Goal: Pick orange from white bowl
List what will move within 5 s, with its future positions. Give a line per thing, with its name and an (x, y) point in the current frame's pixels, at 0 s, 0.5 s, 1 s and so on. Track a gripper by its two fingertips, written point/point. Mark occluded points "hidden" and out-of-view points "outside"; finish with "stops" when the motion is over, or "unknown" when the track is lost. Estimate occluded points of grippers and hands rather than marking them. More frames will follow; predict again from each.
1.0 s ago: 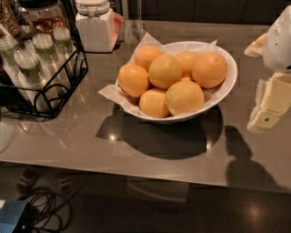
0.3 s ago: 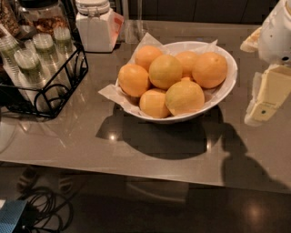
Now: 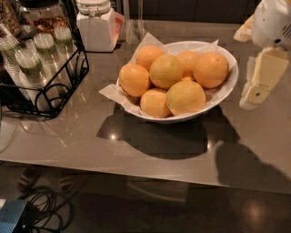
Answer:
orange: (210, 70) (210, 70) (210, 70) (210, 70) (210, 70) (210, 70) (210, 70) (209, 70) (209, 70) (209, 69) (211, 63)
robot gripper: (246, 106)/(236, 37) (236, 83)/(229, 27) (228, 76)/(222, 24) (221, 77)/(214, 25) (214, 78)/(206, 26) (212, 82)/(205, 36) (211, 87)/(205, 46) (209, 89)/(204, 52) (207, 88)/(205, 56) (207, 87)/(207, 55) (208, 83)/(209, 49)

